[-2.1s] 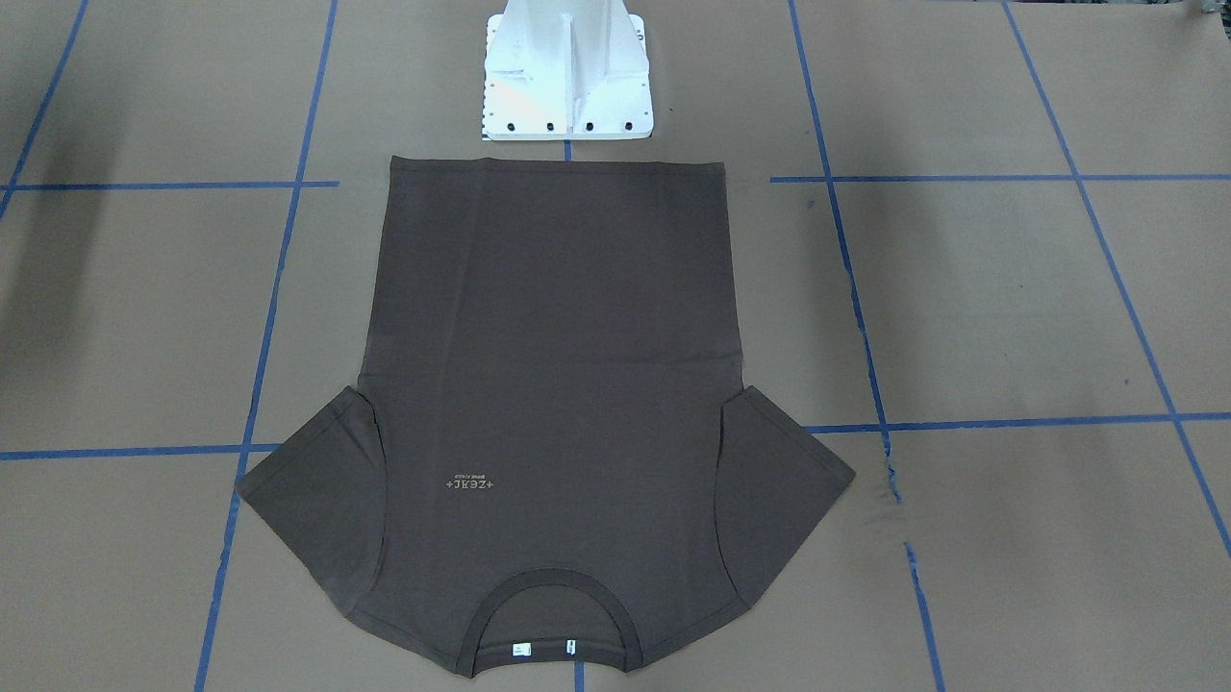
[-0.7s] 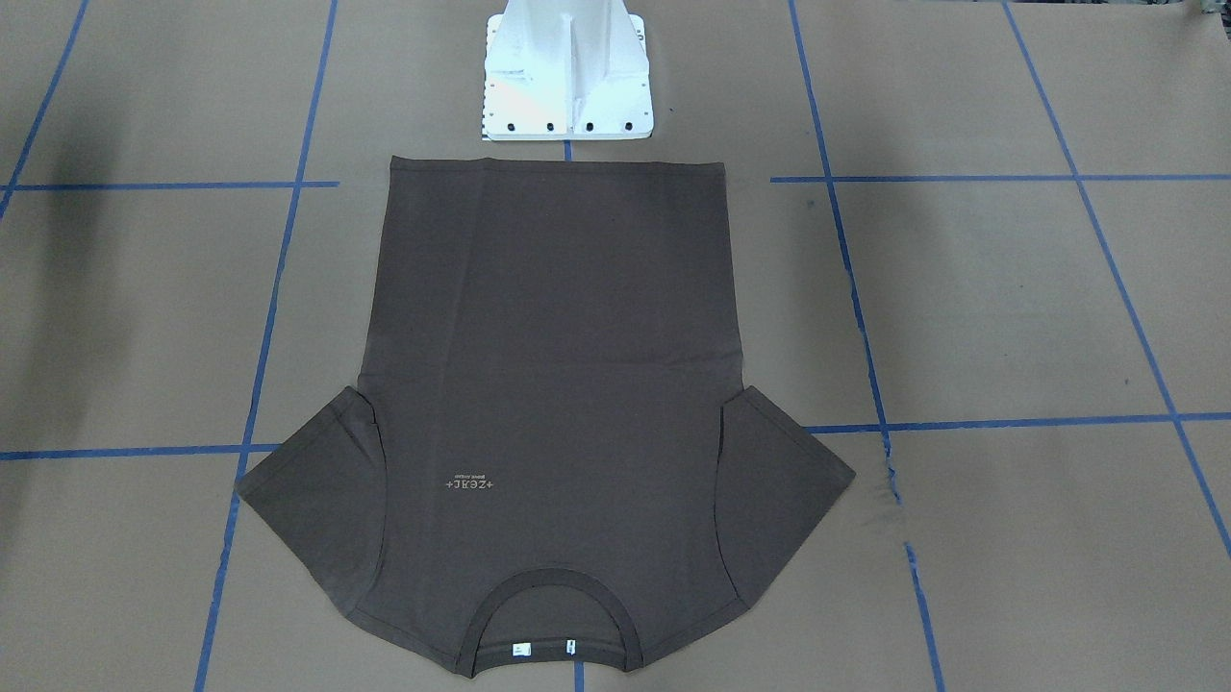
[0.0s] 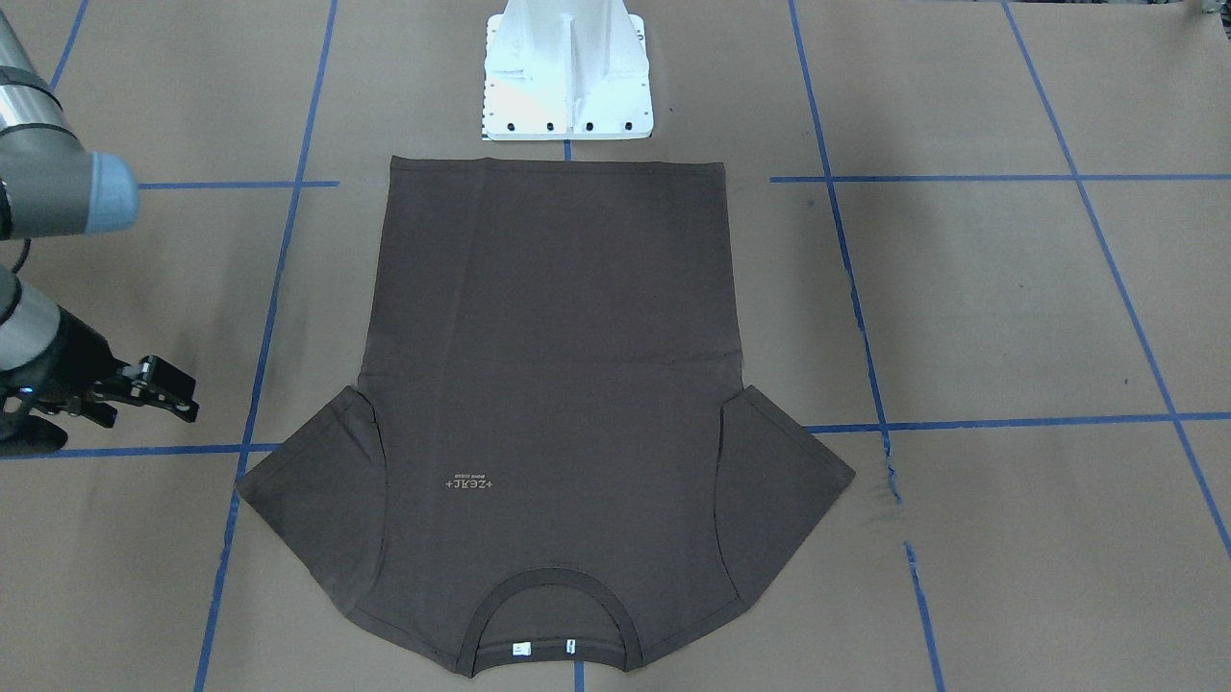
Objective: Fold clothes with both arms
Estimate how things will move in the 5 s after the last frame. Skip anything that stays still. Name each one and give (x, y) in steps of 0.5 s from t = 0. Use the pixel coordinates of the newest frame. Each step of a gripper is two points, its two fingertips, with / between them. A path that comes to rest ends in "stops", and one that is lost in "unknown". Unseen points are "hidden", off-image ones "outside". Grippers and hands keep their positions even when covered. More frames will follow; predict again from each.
robot's left gripper: outside outside outside outside outside outside outside outside/(1229, 211) (1216, 265)/(1154, 242) (1035, 364)/(971, 364) (899, 438)/(841, 455)
robot's right gripper: (185, 413)/(109, 419) (263, 487)/(195, 480) (282, 491)/(221, 480) (274, 493)/(230, 483) (268, 491)/(259, 489) (316, 487)/(315, 487) (423, 489)/(421, 489) (441, 508)/(426, 503) (464, 492)/(400, 474) (383, 420)/(321, 405) (366, 407)/(305, 393)

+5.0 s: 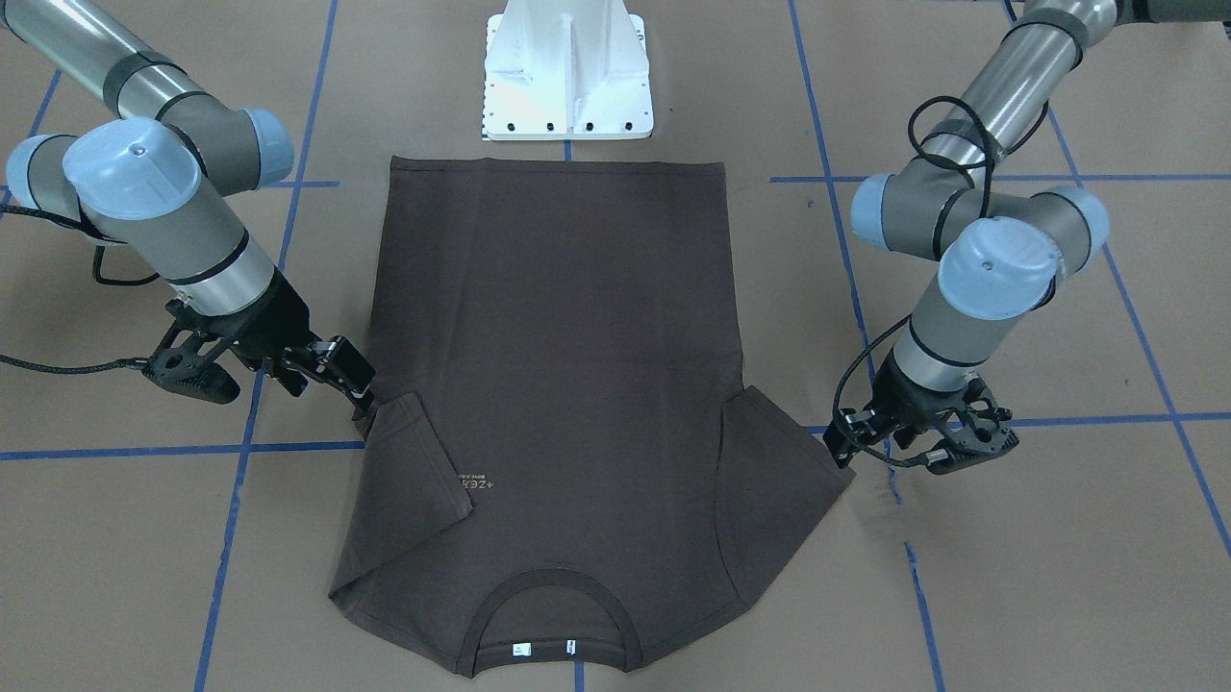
robot's left gripper: (899, 441)/(841, 457) (887, 469)/(834, 484) (867, 469)/(820, 482) (851, 478)/(834, 483) (815, 487)/(813, 488) (751, 495)/(749, 495) (721, 498)/(718, 499) (721, 448)/(681, 456) (720, 342)/(670, 345) (711, 310)/(666, 314) (708, 305)/(662, 311)
robot's right gripper: (366, 407)/(305, 393) (367, 406)/(305, 392) (372, 403)/(310, 390) (376, 398)/(314, 387) (380, 396)/(319, 385) (390, 392)/(328, 381) (393, 392)/(331, 381) (406, 380)/(345, 371) (447, 301)/(395, 289) (464, 216)/(419, 203) (428, 189)/(396, 174)

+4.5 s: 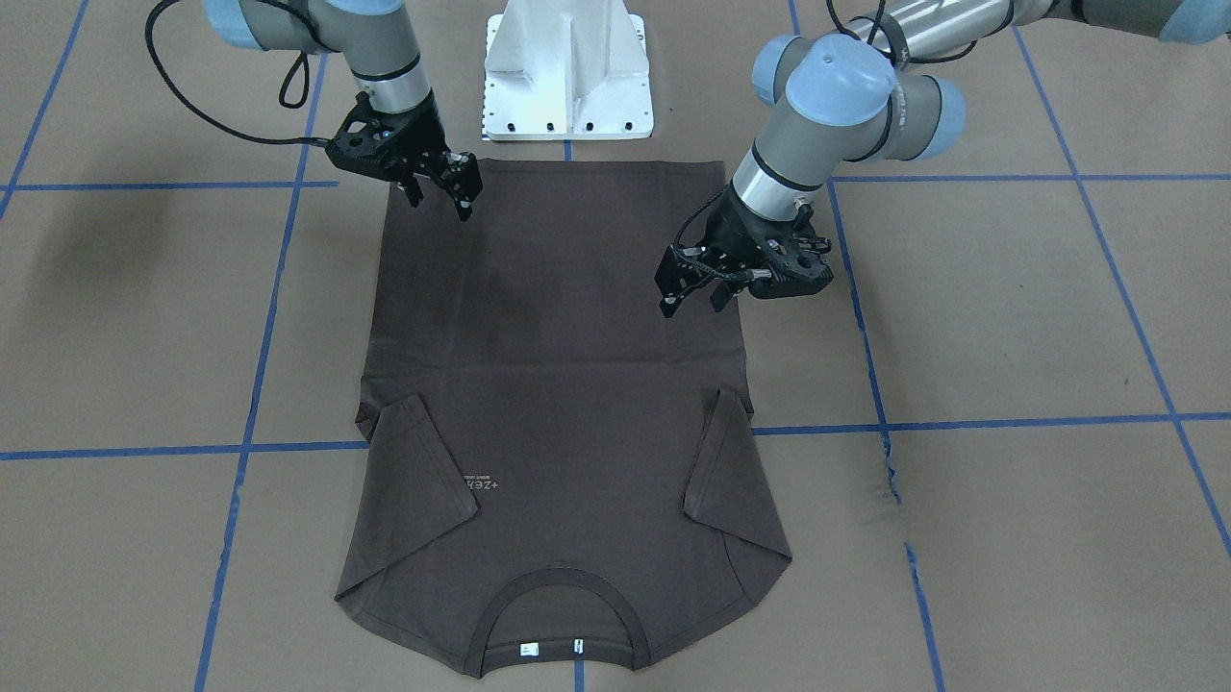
robot's left gripper: (712, 311)/(666, 315) (708, 306)/(663, 311) (706, 304)/(660, 310) (704, 303)/(658, 309) (704, 302)/(657, 308) (687, 231)/(646, 238) (685, 191)/(648, 202) (686, 188)/(648, 200) (684, 188)/(647, 199) (684, 182)/(646, 193) (685, 176)/(647, 188)
robot's right gripper: (465, 220)/(420, 207) (431, 190)/(397, 175) (416, 177)/(389, 160) (412, 178)/(387, 162) (399, 171)/(399, 171) (406, 161)/(406, 161) (401, 164)/(400, 164) (404, 179)/(382, 163) (406, 179)/(381, 162) (408, 173)/(386, 158) (401, 167)/(393, 161)

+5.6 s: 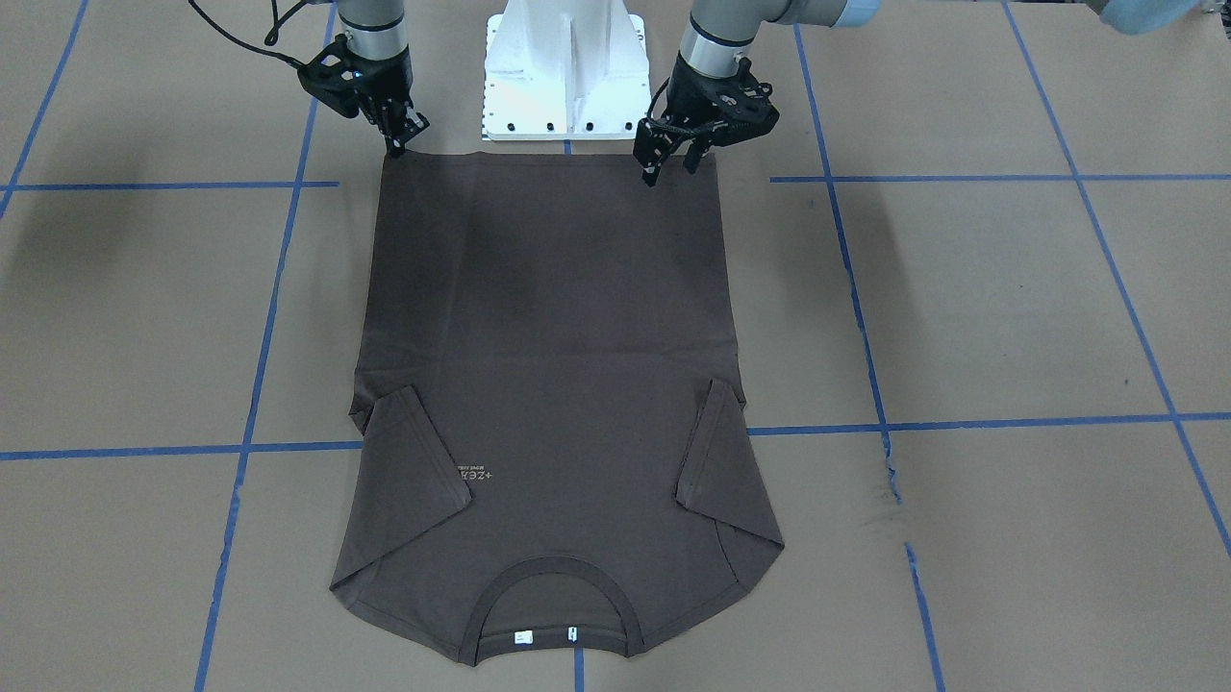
dark brown T-shirt: (552, 409) (552, 409) (552, 409) (552, 409) (552, 409) (555, 400) (558, 391) (559, 399) (559, 407) (562, 421) (565, 439)
robot's left gripper: (686, 175)/(648, 187) (709, 171)/(672, 183) (730, 166)/(694, 179) (724, 158)/(692, 170) (710, 162)/(702, 165) (702, 151)/(701, 152) (702, 110)/(701, 111) (699, 91)/(699, 91) (715, 153)/(714, 153) (746, 279)/(745, 280) (772, 395)/(771, 396)
robot's right gripper: (398, 157)/(396, 156) (398, 151)/(396, 151) (398, 151)/(396, 151) (397, 151)/(396, 150) (397, 152)/(396, 151) (398, 149)/(397, 148) (399, 127)/(398, 126) (388, 113)/(386, 112) (382, 176)/(380, 175) (361, 301)/(360, 300) (353, 411)/(351, 410)

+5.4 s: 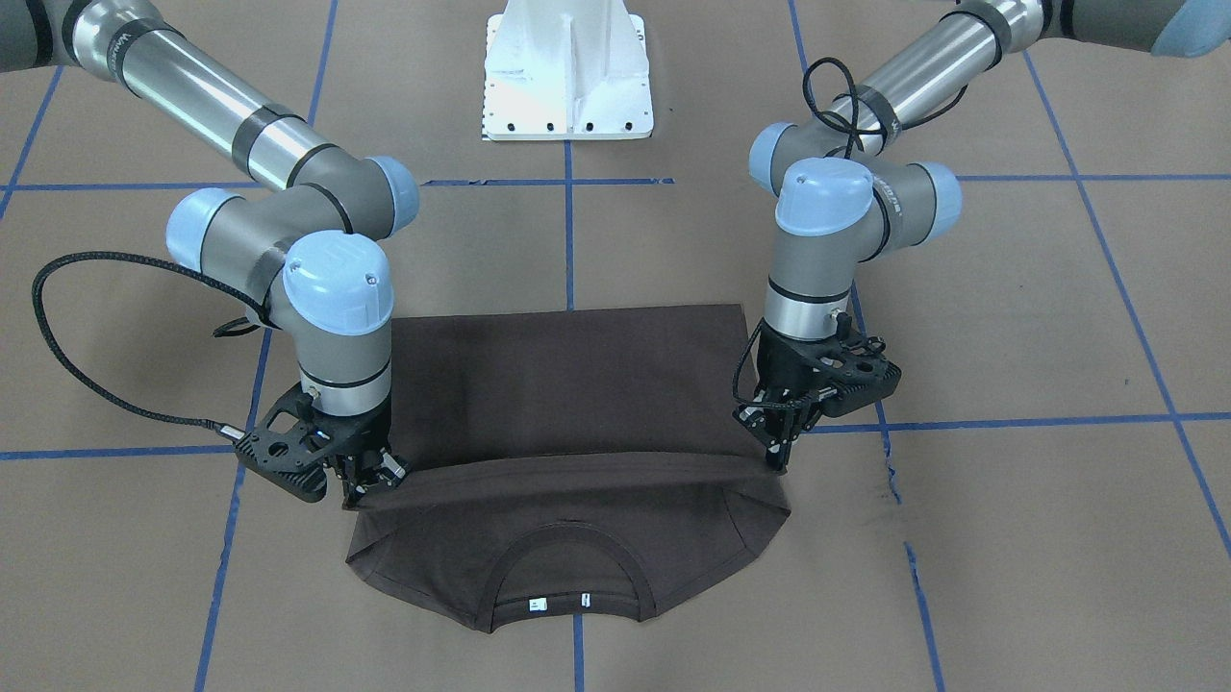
dark brown T-shirt: (567, 456) (568, 463) (569, 471) (569, 471) (569, 471) (569, 471) (569, 471) (569, 471) (569, 471) (555, 449) (532, 415)
robot's left gripper: (777, 464)/(776, 464) (788, 500)/(787, 500) (789, 503)/(787, 504) (792, 502)/(787, 504) (785, 498)/(774, 501) stops
robot's right gripper: (357, 494)/(355, 493) (357, 522)/(355, 521) (363, 529)/(361, 527) (378, 538)/(360, 529) (375, 469)/(343, 454) (377, 378)/(344, 360) (395, 356)/(363, 338) (399, 352)/(366, 335) (393, 352)/(369, 338) (385, 339)/(384, 339) (381, 251)/(380, 250)

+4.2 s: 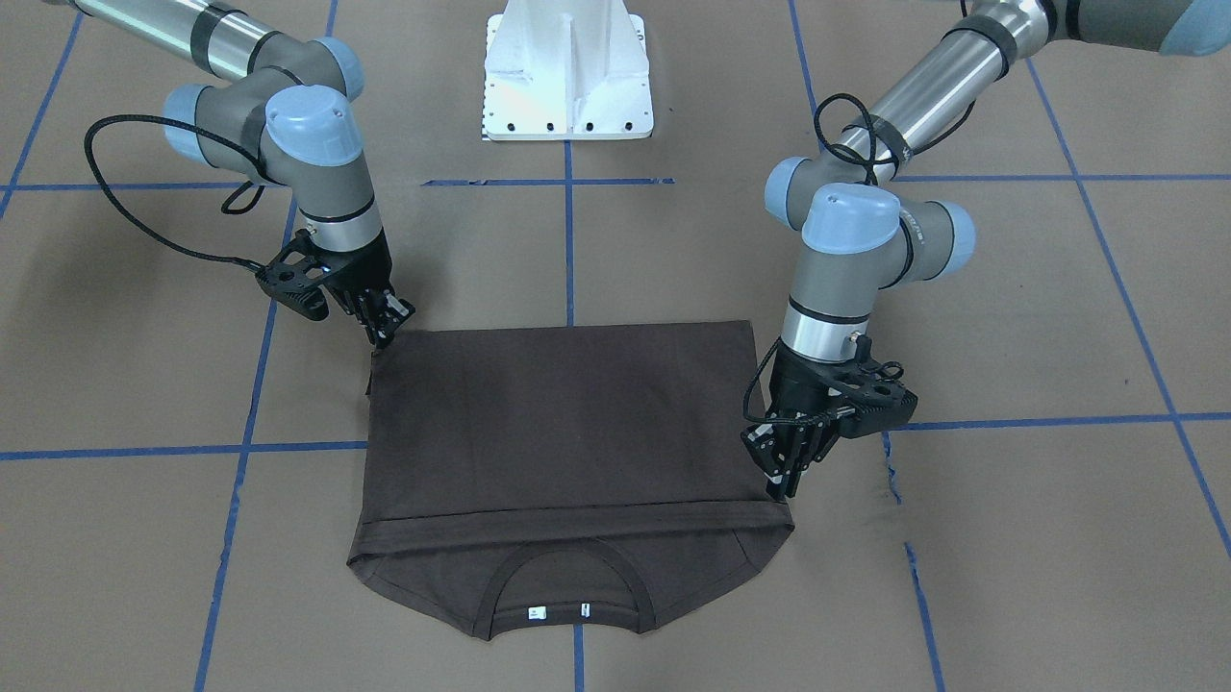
dark brown T-shirt: (569, 471) (546, 436) (517, 375) (484, 279) (481, 264) (478, 249) stops
robot's left gripper: (785, 496)/(775, 499) (786, 496)/(775, 499) (778, 491)/(768, 494) (758, 476)/(748, 479) (738, 414)/(729, 415) (723, 305)/(711, 306) (696, 248)/(669, 255) (688, 242)/(658, 252) (689, 247)/(661, 256) stops
robot's right gripper: (388, 348)/(376, 341) (383, 323)/(382, 322) (386, 197)/(385, 197) (420, 75)/(419, 75) (425, 51)/(412, 48) (429, 73)/(378, 58) (418, 118)/(367, 100) (408, 148)/(360, 128) stops

